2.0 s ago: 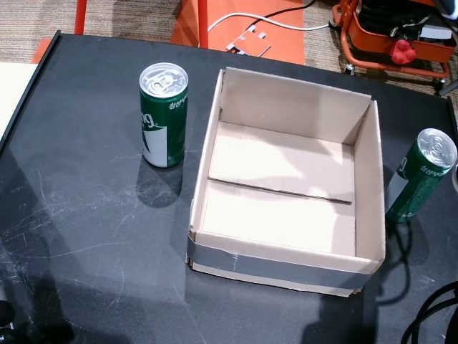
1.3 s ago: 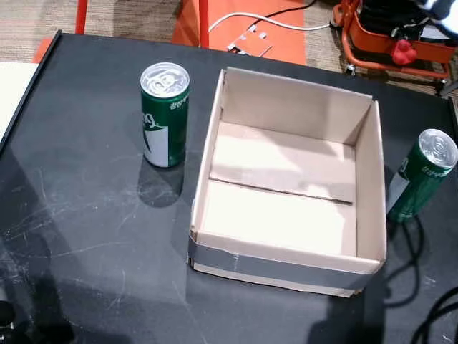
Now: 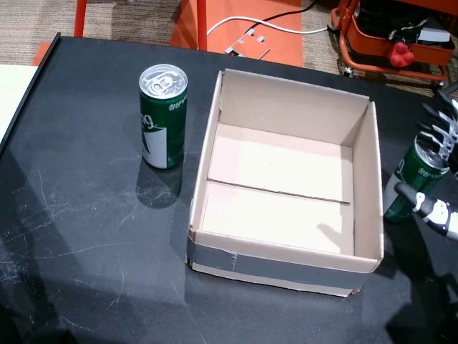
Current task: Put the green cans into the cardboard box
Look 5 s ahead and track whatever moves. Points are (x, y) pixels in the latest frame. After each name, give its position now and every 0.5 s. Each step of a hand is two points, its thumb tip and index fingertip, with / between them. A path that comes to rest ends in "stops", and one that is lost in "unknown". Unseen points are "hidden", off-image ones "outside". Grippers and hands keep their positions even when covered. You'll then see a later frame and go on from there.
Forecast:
green can: (417, 177) (417, 177) (416, 176) (416, 175) (416, 175) (416, 172) (417, 168) (418, 164) stops
right robot hand: (398, 187)/(439, 92) (399, 182)/(439, 90) (405, 177)/(441, 95) (415, 173)/(446, 104) (424, 169)/(450, 114) (426, 164)/(452, 121) (423, 159)/(453, 127) (420, 155)/(454, 133) (424, 155)/(456, 135) (405, 159)/(447, 136) (400, 158)/(443, 135)

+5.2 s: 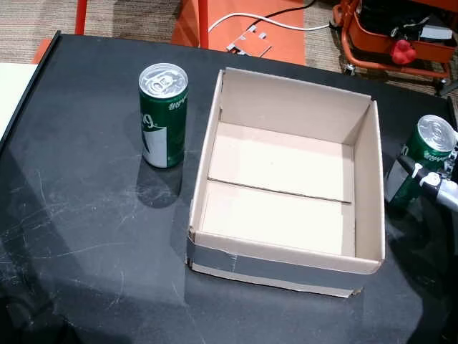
green can: (419, 163) (419, 156) (420, 153) (422, 165) (425, 171) (432, 114) (416, 35) (342, 8) (271, 33) (264, 64) (281, 86)
right robot hand: (399, 158)/(442, 135) (399, 143)/(435, 125) (408, 130)/(439, 116) (421, 124)/(450, 118) (428, 122)/(455, 120) (440, 71)/(457, 67) (449, 20)/(457, 14) outside (228, 35)/(236, 10) (218, 93)/(212, 33) (238, 109)/(236, 54)

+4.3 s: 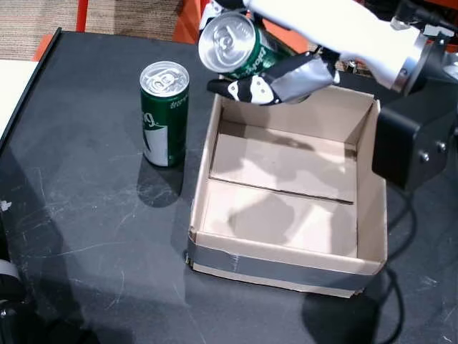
green can: (258, 55) (274, 77) (291, 99) (309, 128) (328, 174) (327, 186) stops
open cardboard box: (288, 182) (288, 182) (288, 182) (292, 182) (305, 184) stops
right robot hand: (210, 86)/(203, 24) (230, 103)/(226, 46) (250, 119)/(250, 67) (269, 144)/(270, 97) (282, 190)/(273, 140) (283, 182)/(266, 105) (329, 140)/(322, 67) (385, 89)/(393, 30) (430, 48)/(451, 0) outside outside
left robot hand: outside outside outside outside outside outside outside outside (196, 0)/(126, 0) (236, 4)/(166, 0) (271, 24)/(208, 0)

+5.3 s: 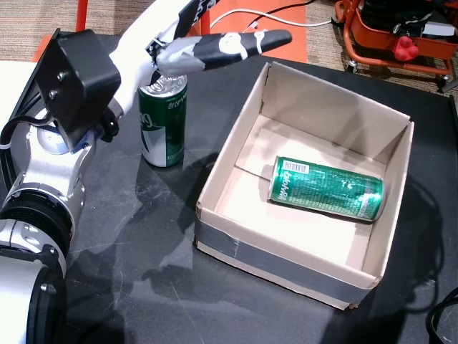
green can: (164, 115) (164, 115) (164, 115) (164, 115) (164, 115) (169, 116) (181, 120) (189, 123) stops
left robot hand: (290, 36)/(229, 0) (257, 55)/(209, 0) (232, 64)/(191, 0) (234, 31)/(181, 0) (242, 27)/(190, 0) (237, 77)/(195, 22) (242, 97)/(201, 39) (250, 86)/(207, 33) (251, 87)/(207, 35) (252, 98)/(208, 46) (251, 90)/(207, 44)

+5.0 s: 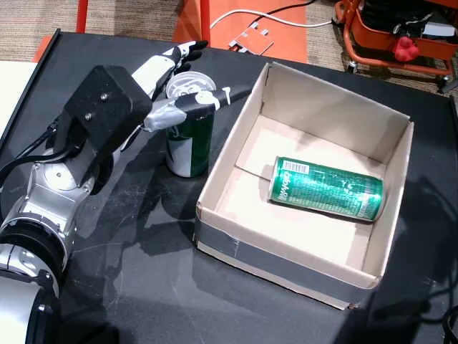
left robot hand: (251, 90)/(207, 44) (248, 111)/(203, 45) (240, 84)/(193, 41) (233, 70)/(186, 37) (235, 80)/(186, 40) (236, 87)/(186, 46) (235, 85)/(184, 47) (234, 84)/(183, 48) (233, 84)/(182, 49) stops

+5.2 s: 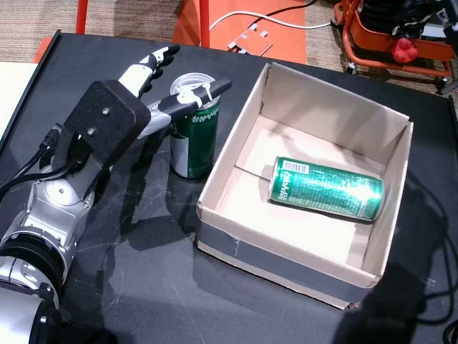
right robot hand: (432, 4)/(406, 6) (399, 29)/(386, 12) (397, 14)/(383, 16) outside outside (424, 32)/(397, 30) (427, 34)/(401, 28) (433, 34)/(411, 22) (434, 34)/(415, 19) stops
left robot hand: (230, 83)/(179, 48) (250, 67)/(209, 17) (260, 59)/(221, 0) (256, 109)/(226, 32) (257, 121)/(226, 40) (260, 112)/(224, 34) (257, 109)/(218, 37) (252, 107)/(211, 41) (249, 107)/(207, 42) (248, 114)/(205, 47) (246, 131)/(206, 62)

